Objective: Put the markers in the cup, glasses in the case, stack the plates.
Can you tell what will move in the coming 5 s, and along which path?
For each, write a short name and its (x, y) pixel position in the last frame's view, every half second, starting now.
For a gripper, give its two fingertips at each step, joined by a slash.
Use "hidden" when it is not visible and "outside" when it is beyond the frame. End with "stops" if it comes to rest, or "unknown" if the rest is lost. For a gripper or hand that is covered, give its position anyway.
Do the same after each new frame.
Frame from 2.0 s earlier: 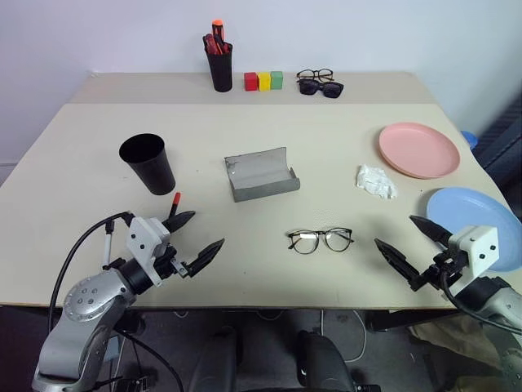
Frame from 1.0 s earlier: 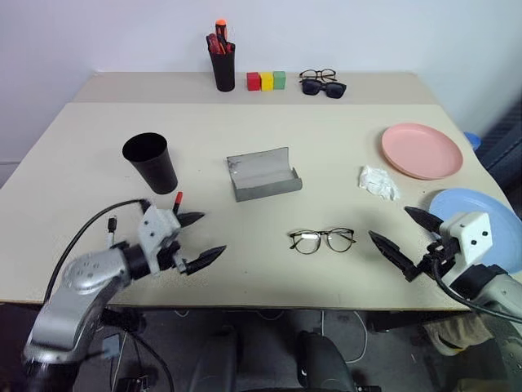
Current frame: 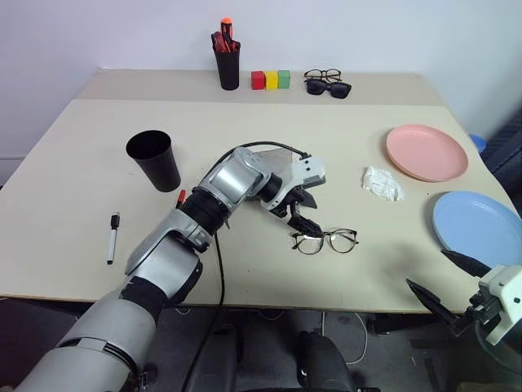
red marker: (171, 220) (171, 220) (171, 220) (171, 220) (171, 220) (172, 229) (163, 126) (135, 103) hidden (141, 160) (138, 160)
white marker with black cap: (113, 238) hidden hidden hidden hidden hidden (106, 242) (106, 242) (106, 242) hidden (80, 252)
gray glasses case: (267, 174) (264, 174) (262, 175) (262, 175) (262, 175) (262, 175) (262, 175) (262, 175) (260, 175) (254, 175) (254, 175)
blue plate: (484, 233) (480, 230) (477, 229) (477, 229) (477, 229) (477, 229) (477, 229) (477, 229) (475, 228) (465, 223) (465, 223)
left gripper: (317, 207)/(323, 236) (275, 198)/(283, 228) (221, 179)/(241, 208) (133, 194)/(177, 199) (140, 197)/(178, 203) (167, 215)/(177, 215) (158, 119)/(167, 119) (131, 99)/(145, 100) (139, 116)/(172, 121) (155, 181)/(183, 194) (92, 219)/(124, 226)
right gripper: (441, 251)/(406, 279) (421, 238)/(388, 268) (398, 225)/(369, 256) (347, 196)/(331, 238) (325, 192)/(312, 237) (328, 192)/(315, 235) (332, 167)/(312, 207) (329, 160)/(308, 199) (329, 164)/(308, 203) (320, 174)/(305, 216) (308, 174)/(294, 216)

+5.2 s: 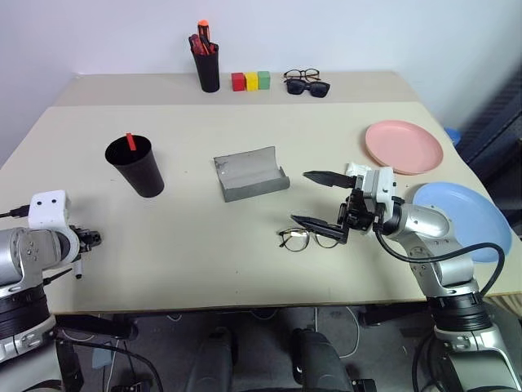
white marker with black cap: (80, 252) (127, 222) (187, 185) (148, 122) (130, 126) (144, 164) stops
gray glasses case: (254, 175) (254, 175) (254, 175) (254, 175) (254, 175) (254, 175) (258, 172) (248, 187) (236, 215) (234, 228) (235, 225)
left gripper: (67, 234)/(100, 239) (126, 208)/(141, 211) (194, 169)/(199, 172) (144, 102)/(150, 103) (143, 100)/(158, 102) (215, 140)/(244, 149) (256, 179)/(264, 189) (248, 205)/(252, 209) (233, 237)/(236, 241) (229, 251)/(231, 255) (231, 249)/(234, 252)
right gripper: (303, 174)/(290, 216) (315, 169)/(299, 209) (329, 164)/(311, 201) (320, 158)/(303, 198) (314, 157)/(296, 197) (330, 161)/(309, 198) (358, 167)/(330, 202) (361, 165)/(332, 200) (356, 164)/(327, 199) (354, 167)/(326, 201) (355, 173)/(328, 207)

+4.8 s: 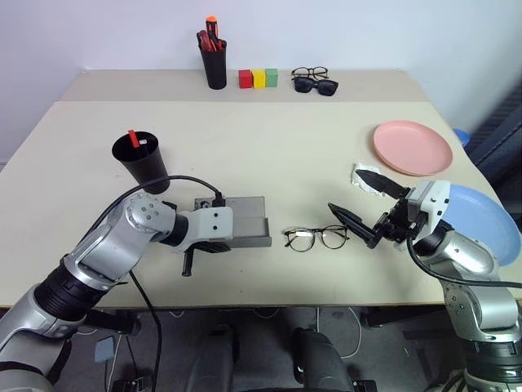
gray glasses case: (232, 223) (236, 228) (236, 233) (235, 233) (231, 235) (233, 234) (233, 234) (232, 234) stops
left gripper: (228, 246)/(231, 249) (233, 253)/(236, 256) (233, 259)/(236, 262) (234, 252)/(238, 259) (239, 215)/(247, 242) (222, 234)/(227, 261) (218, 239)/(223, 265) (216, 243)/(222, 268) (213, 248)/(221, 273) (210, 252)/(219, 276) (209, 254)/(218, 279)
right gripper: (355, 170)/(328, 203) (359, 185)/(333, 218) (371, 210)/(349, 246) (389, 231)/(370, 273) (370, 223)/(355, 261) (347, 217)/(333, 242) (335, 214)/(324, 233) (327, 214)/(318, 234) (322, 216)/(313, 234) (319, 216)/(311, 233) (314, 219)/(307, 235)

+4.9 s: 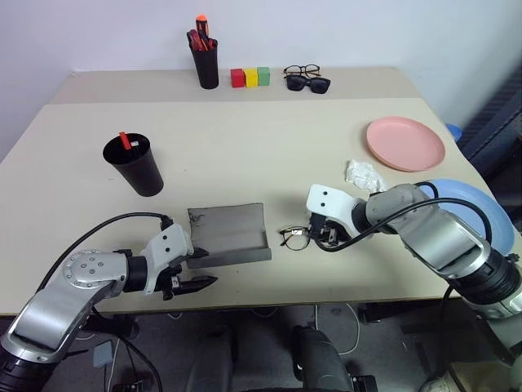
black-framed clear glasses: (313, 237) (313, 237) (313, 237) (313, 233) (312, 231) (312, 229) (311, 225) (311, 221) (309, 219) (312, 219) (284, 204)
left gripper: (210, 253)/(218, 278) (208, 256)/(217, 280) (208, 254)/(217, 279) (206, 254)/(216, 279) (205, 254)/(215, 280) (204, 255)/(214, 280) (203, 257)/(213, 283) (201, 260)/(212, 285) (196, 264)/(207, 288) (213, 221)/(225, 249) (184, 234)/(195, 260)
right gripper: (315, 219)/(308, 235) (311, 220)/(303, 236) (313, 223)/(308, 235) (313, 223)/(309, 230) (313, 222)/(310, 227) (313, 220)/(310, 224) (311, 216)/(309, 220) (310, 212)/(308, 216) (309, 211)/(307, 215) (312, 210)/(310, 214) (285, 194)/(282, 199)

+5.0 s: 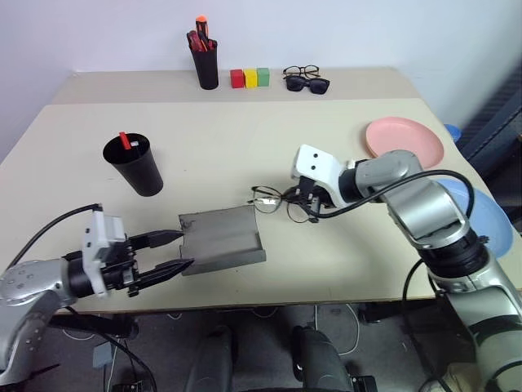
gray glasses case: (221, 239) (221, 239) (221, 239) (221, 239) (221, 239) (223, 239) (224, 239) (224, 239) (224, 239) (225, 242) (227, 255)
black-framed clear glasses: (284, 204) (245, 207) (211, 200) (208, 205) (211, 242) (214, 246) (215, 246) (215, 246) (215, 246) (216, 248) (221, 259)
left gripper: (184, 234)/(195, 260) (167, 236)/(173, 263) (159, 241)/(163, 269) (146, 242)/(150, 270) (139, 228)/(146, 254) (183, 185)/(187, 196) (216, 165)/(219, 168) (219, 197)/(222, 201) (222, 200)/(224, 204) (224, 210)/(226, 214) (220, 238)/(222, 243)
right gripper: (285, 194)/(282, 199) (247, 198)/(245, 203) (216, 194)/(214, 199) (212, 200)/(211, 205) (226, 198)/(212, 228) (304, 227)/(290, 265) (343, 237)/(328, 283) (325, 223)/(314, 273) (323, 215)/(310, 262) (322, 214)/(308, 261) (327, 214)/(312, 258)

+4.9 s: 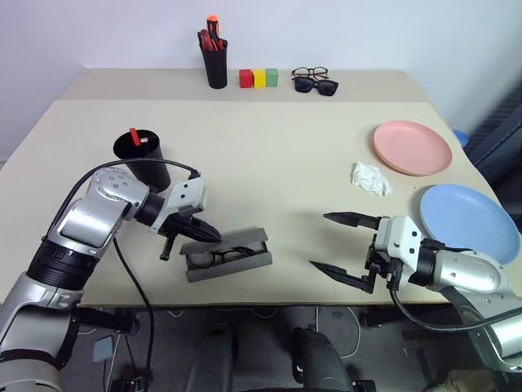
gray glasses case: (227, 255) (227, 256) (226, 258) (226, 255) (225, 250) (226, 256) (230, 268) stops
blue plate: (468, 224) (468, 224) (468, 224) (468, 224) (468, 224) (468, 224) (468, 224) (468, 224) (468, 224) (471, 223) (483, 220)
left gripper: (219, 236)/(222, 241) (221, 247)/(223, 252) (223, 242)/(224, 247) (219, 232)/(221, 237) (212, 217)/(214, 221) (206, 229)/(208, 234) (206, 263)/(208, 269) (259, 219)/(261, 223) (300, 198)/(305, 224) (323, 184)/(330, 223) (322, 184)/(331, 222)
right gripper: (323, 215)/(309, 261) (344, 213)/(323, 247) (353, 215)/(331, 247) (355, 215)/(332, 245) (351, 211)/(328, 242) (349, 213)/(327, 244) (346, 221)/(325, 255) (378, 216)/(353, 246) (415, 220)/(382, 239) (438, 227)/(408, 239) (444, 228)/(428, 239)

